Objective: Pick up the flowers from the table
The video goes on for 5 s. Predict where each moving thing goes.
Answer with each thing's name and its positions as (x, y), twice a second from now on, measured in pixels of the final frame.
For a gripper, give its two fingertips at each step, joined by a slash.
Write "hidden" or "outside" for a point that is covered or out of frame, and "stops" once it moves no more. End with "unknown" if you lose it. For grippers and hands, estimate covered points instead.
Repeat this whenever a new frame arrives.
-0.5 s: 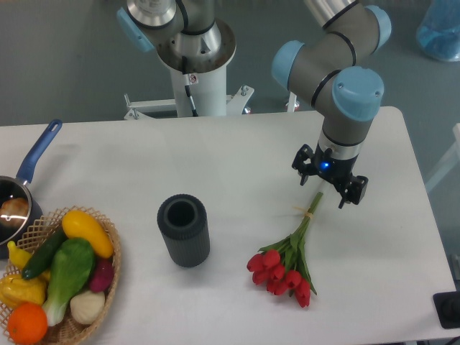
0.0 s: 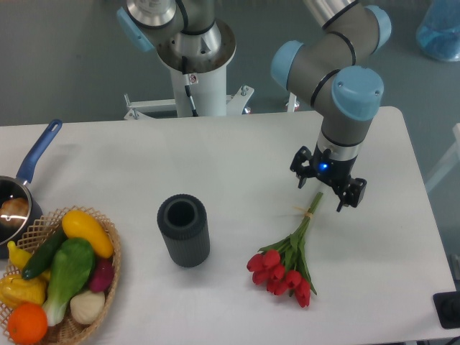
dark ribbed cylindrical vase: (184, 231) (184, 231) (184, 231) (184, 231) (184, 231) (184, 231) (184, 231) (184, 231) (181, 234) (173, 245) (169, 251)
gripper: (341, 205)/(305, 184) (333, 218)/(297, 199) (317, 218)/(284, 198) (315, 224)/(282, 205) (318, 229)/(284, 211) (318, 234)/(285, 216) (319, 236)/(286, 218) (317, 237)/(285, 218) (314, 236)/(287, 221) (314, 233)/(292, 221) (312, 233)/(296, 224)

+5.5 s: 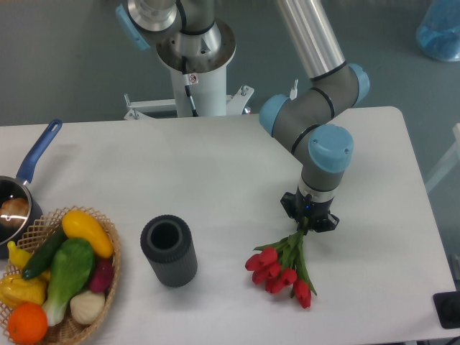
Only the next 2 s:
red tulip bouquet: (285, 257) (290, 262) (310, 272) (315, 271) (324, 263)
gripper: (307, 231)/(301, 227) (308, 231)/(303, 229) (331, 234)/(324, 232) (336, 239)/(329, 237) (335, 230)/(327, 228)

